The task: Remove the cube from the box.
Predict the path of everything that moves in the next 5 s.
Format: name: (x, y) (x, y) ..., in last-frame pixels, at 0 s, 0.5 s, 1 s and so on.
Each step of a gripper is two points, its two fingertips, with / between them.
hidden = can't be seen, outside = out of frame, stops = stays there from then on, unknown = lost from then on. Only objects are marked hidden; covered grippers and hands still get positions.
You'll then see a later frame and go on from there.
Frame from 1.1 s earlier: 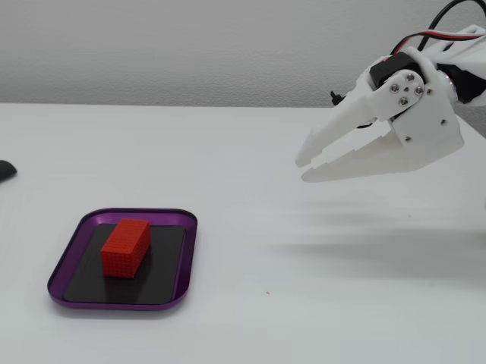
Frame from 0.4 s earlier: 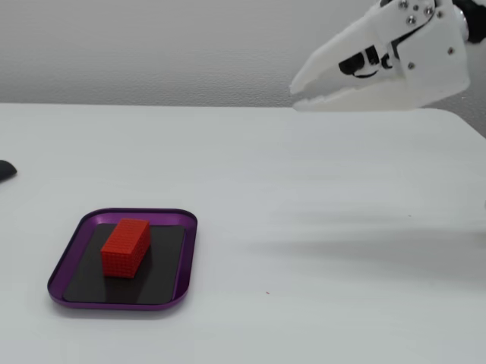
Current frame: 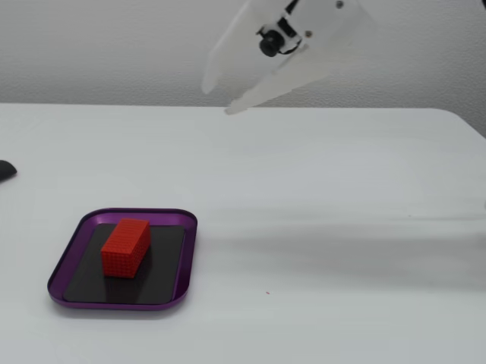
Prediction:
red block: (126, 248) (126, 248) (126, 248) (134, 242) (143, 236) (137, 201) (140, 129) (195, 102) (276, 223) (293, 249) (291, 247)
white robot gripper: (206, 92)/(226, 112) (112, 149)/(175, 178) (99, 220)/(170, 240) (109, 228)/(166, 245) (120, 236)/(162, 249) (114, 205)/(150, 220) (115, 129)/(151, 152) (171, 99)/(204, 128) (251, 224)/(294, 237) (268, 250)/(310, 260) (265, 248)/(309, 258)

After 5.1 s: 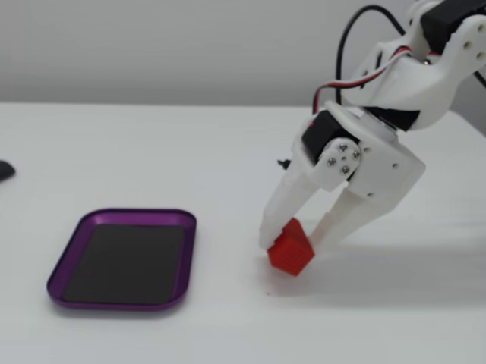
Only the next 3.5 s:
red block: (290, 246) (263, 259) (257, 262) stops
white robot gripper: (264, 247)/(308, 257) (260, 244)/(295, 258) (245, 191)/(280, 212) (250, 134)/(282, 178) (261, 78)/(289, 149) (277, 126)/(295, 164) (292, 153)/(298, 171) (294, 156)/(298, 170)

